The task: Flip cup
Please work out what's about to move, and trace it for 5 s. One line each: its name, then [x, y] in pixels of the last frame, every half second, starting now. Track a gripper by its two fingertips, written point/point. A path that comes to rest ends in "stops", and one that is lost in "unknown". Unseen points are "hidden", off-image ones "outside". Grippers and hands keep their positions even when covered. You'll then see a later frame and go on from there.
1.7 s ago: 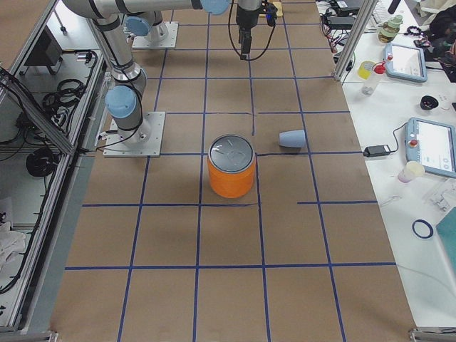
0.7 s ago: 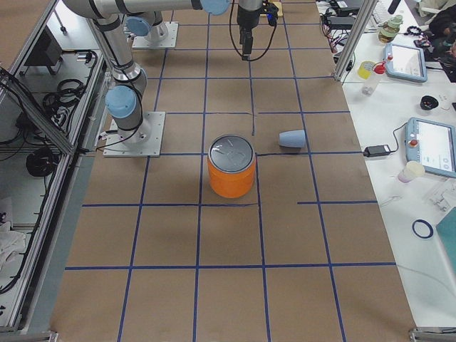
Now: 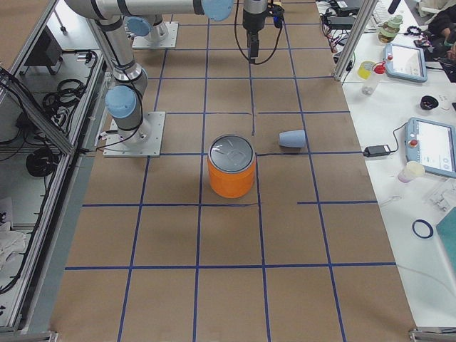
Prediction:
light blue cup: [292, 139] [292, 139] [292, 139] [292, 139] [292, 140] [293, 140] [292, 131] [291, 111] [290, 91] [285, 79] [276, 70]
left gripper: [253, 63]/[253, 58] [260, 85]/[260, 78] [271, 106]/[271, 99] [282, 125]/[282, 117] [286, 134]/[286, 124] [290, 143]/[289, 132] [292, 137]/[290, 126] [293, 115]/[288, 107] [294, 93]/[285, 88] [290, 80]/[280, 77] [281, 70]/[271, 68]

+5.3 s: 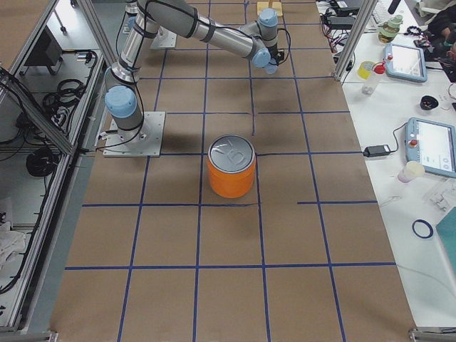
light blue cup: [271, 66] [266, 64] [262, 63] [259, 62] stops
left gripper: [276, 65]/[266, 63] [272, 63]/[261, 62] [268, 61]/[256, 61] [268, 67]/[258, 65] [271, 78]/[265, 74] [274, 90]/[273, 82] [261, 80]/[260, 73] [248, 70]/[247, 64] stops
right gripper: outside outside outside outside outside outside outside [251, 41]/[265, 41] [251, 45]/[265, 45] [251, 50]/[266, 50] [251, 55]/[266, 55]

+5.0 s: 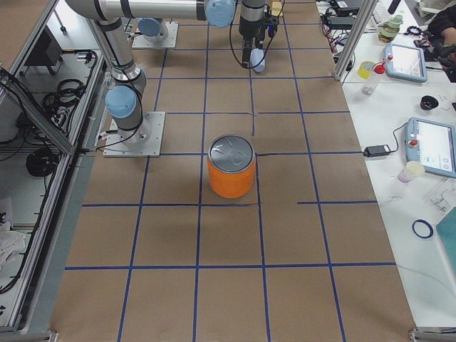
right gripper: [251, 55]/[266, 55] [252, 56]/[266, 56] [252, 58]/[266, 58] [254, 55]/[267, 56] [254, 47]/[267, 47] [255, 39]/[267, 39] [255, 34]/[268, 34] [256, 32]/[268, 32] [257, 31]/[269, 31] [257, 28]/[269, 28] [256, 26]/[268, 26]

